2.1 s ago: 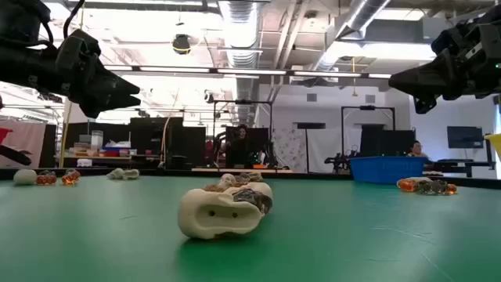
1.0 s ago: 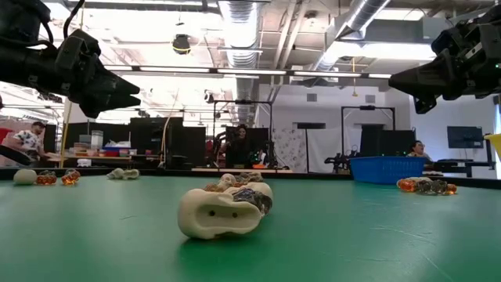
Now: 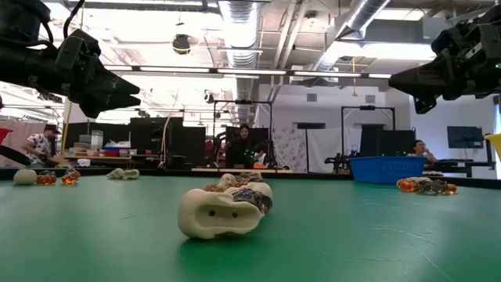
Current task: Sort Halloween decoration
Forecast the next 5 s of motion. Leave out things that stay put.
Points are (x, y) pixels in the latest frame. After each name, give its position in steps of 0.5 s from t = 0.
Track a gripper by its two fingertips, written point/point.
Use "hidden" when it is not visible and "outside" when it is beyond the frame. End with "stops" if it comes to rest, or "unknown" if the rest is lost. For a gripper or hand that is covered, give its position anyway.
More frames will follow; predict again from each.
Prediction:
small white skull: (423, 183) (423, 183) (423, 183) (423, 183) (423, 183) (423, 183) (423, 183) (420, 174) (417, 164) (404, 148) (380, 130)
small white skull: (414, 183) (414, 183) (414, 183) (414, 183) (414, 183) (414, 183) (408, 180) (404, 181) stops
translucent orange skull: (406, 185) (406, 185) (406, 185) (406, 185) (406, 185) (406, 185) (396, 185) (392, 185) (388, 185) stops
robot's left gripper: (140, 102)/(139, 93) (140, 102)/(139, 90) (147, 62)/(141, 43) (185, 65)/(179, 57) (192, 73)/(187, 67) (189, 81)/(183, 75) (188, 85)/(183, 79) stops
robot's right gripper: (390, 88)/(387, 92) (389, 84)/(386, 88) (385, 77)/(383, 81) (396, 120)/(398, 122) (419, 152)/(421, 151) (423, 170)/(424, 167) (425, 183)/(424, 178) (423, 191)/(422, 186) (423, 186)/(422, 184) (391, 141)/(391, 139) (382, 139)/(385, 136)

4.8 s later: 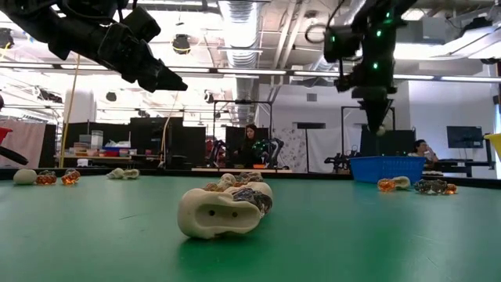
translucent gray skull: (254, 179) (254, 179) (254, 179) (254, 179) (254, 179) (254, 179) (267, 143) (307, 79) hidden hidden hidden
robot's left gripper: (187, 86)/(182, 80) (187, 87)/(182, 81) (187, 87)/(182, 82) (185, 91)/(180, 85) (184, 92)/(179, 87) (184, 93)/(179, 88) (184, 93)/(179, 88) (184, 92)/(179, 87) (178, 97)/(170, 87) (172, 84)/(162, 72) (172, 74)/(161, 60)
robot's right gripper: (375, 134)/(377, 132) (382, 141)/(388, 137) (338, 122)/(345, 122) (266, 121)/(268, 123) (248, 176)/(250, 172) (250, 191)/(252, 185) (254, 164)/(255, 163) (340, 44)/(336, 58) outside outside outside

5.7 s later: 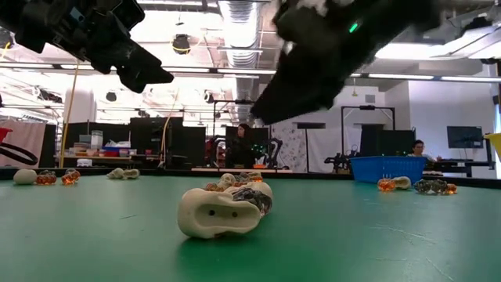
robot's left gripper: (172, 78)/(161, 65) (168, 86)/(156, 75) (168, 85)/(157, 74) (168, 86)/(156, 75) (166, 93)/(154, 84) (166, 91)/(160, 86) (163, 86)/(155, 78) (165, 81)/(158, 72) (164, 96)/(159, 84) (144, 136)/(145, 130) (83, 148)/(79, 151)
robot's right gripper: (251, 122)/(261, 128) (235, 164)/(248, 162) (231, 186)/(246, 182) (234, 195)/(245, 192) (155, 109)/(167, 114) outside outside (144, 19)/(145, 45) (317, 58)/(304, 69) (332, 56)/(324, 69) (322, 71)/(317, 76)

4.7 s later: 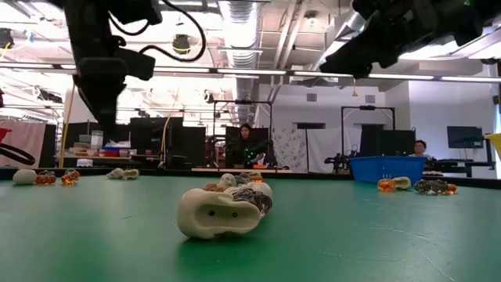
robot's left gripper: (111, 133)/(112, 133) (84, 158)/(78, 161) (85, 163)/(76, 159) (81, 178)/(58, 180) (91, 171)/(69, 173) (73, 178)/(51, 181) (65, 185)/(46, 188) (63, 180)/(54, 181) (43, 111)/(33, 103) outside (44, 116)/(41, 116)
robot's right gripper: (326, 61)/(320, 69) (323, 74)/(318, 79) (324, 77)/(318, 80) (324, 77)/(319, 81) (324, 77)/(319, 81) (325, 77)/(319, 81) (325, 77)/(319, 81) (324, 76)/(318, 80) (325, 62)/(317, 69) (329, 50)/(319, 59) (329, 51)/(319, 59)

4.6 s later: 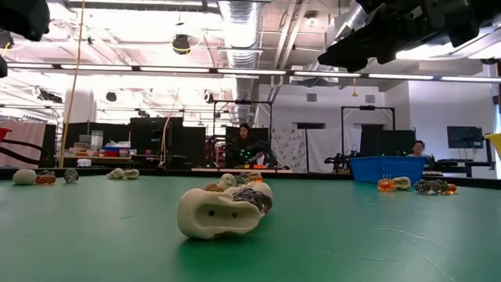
translucent gray skull: (71, 175) (71, 175) (71, 175) (71, 175) (71, 175) (91, 161) (185, 91) (283, 31) hidden hidden hidden
robot's left gripper: outside (50, 128)/(50, 130) (71, 161)/(76, 164) (65, 179)/(71, 182) (74, 180)/(81, 182) (79, 181)/(82, 181) (140, 166)/(143, 165) (298, 32)/(299, 23) outside outside outside
robot's right gripper: (329, 50)/(319, 59) (329, 51)/(319, 59) (334, 54)/(323, 63) (340, 64)/(328, 72) (340, 64)/(328, 71) (341, 67)/(330, 75) (372, 75)/(360, 86) (393, 36)/(376, 52) (398, 46)/(381, 61) (405, 59)/(388, 73) (406, 59)/(388, 72)

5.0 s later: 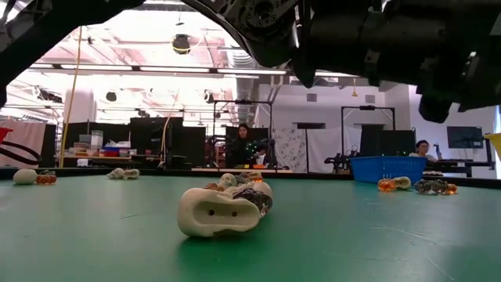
translucent orange skull: (214, 192) (214, 192) (214, 192) hidden hidden hidden (178, 103) hidden hidden hidden hidden
robot's left gripper: outside (345, 114)/(343, 104) (239, 157)/(223, 149) (238, 179)/(217, 176) (226, 204)/(204, 205) (231, 204)/(216, 205) (192, 130)/(182, 129) outside outside outside (176, 121)/(178, 116)
robot's right gripper: (406, 59)/(388, 72) (397, 62)/(381, 74) (393, 70)/(377, 80) (389, 63)/(372, 74) (389, 62)/(372, 73) (388, 61)/(372, 72) (388, 61)/(372, 72) (397, 57)/(378, 69) (394, 59)/(375, 70) (388, 49)/(370, 61) (371, 54)/(359, 67)

